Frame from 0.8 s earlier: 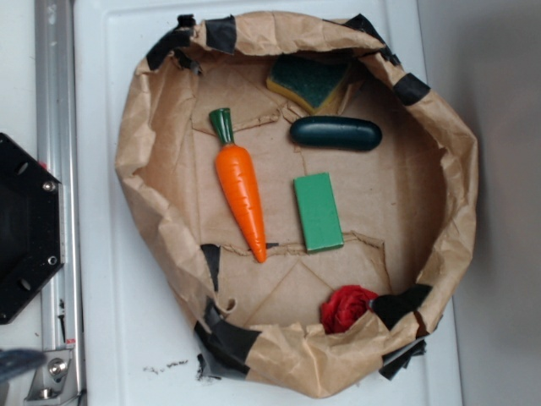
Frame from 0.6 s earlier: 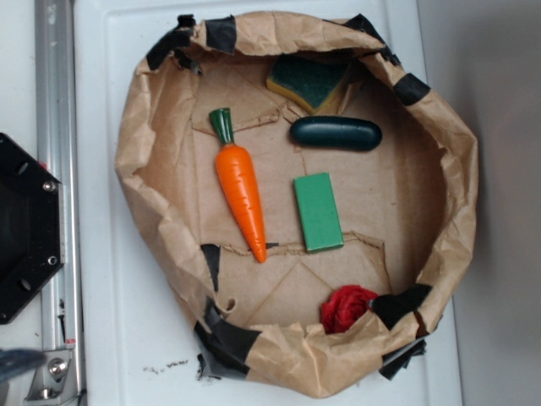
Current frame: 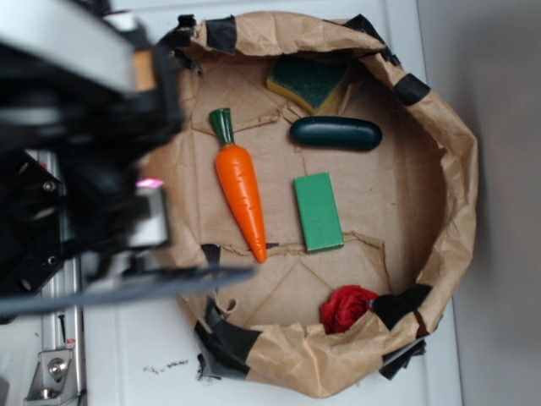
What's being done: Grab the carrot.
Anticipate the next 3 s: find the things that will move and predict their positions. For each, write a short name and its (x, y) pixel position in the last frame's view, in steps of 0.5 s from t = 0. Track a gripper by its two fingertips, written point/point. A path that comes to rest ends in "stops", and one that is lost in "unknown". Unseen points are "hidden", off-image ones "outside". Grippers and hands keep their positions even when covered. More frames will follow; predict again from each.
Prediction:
orange toy carrot: (239, 184) (239, 184) (239, 184) (239, 184) (254, 183) (290, 181) (325, 178)
green rectangular block: (318, 212) (318, 212) (318, 212) (318, 212) (320, 212) (325, 211) (330, 211)
black robot gripper: (91, 190)/(127, 145) (204, 154)/(250, 125) (209, 161)/(251, 139) (215, 168)/(252, 153) (233, 174)/(264, 160) (269, 180)/(293, 159) (306, 185)/(322, 158)

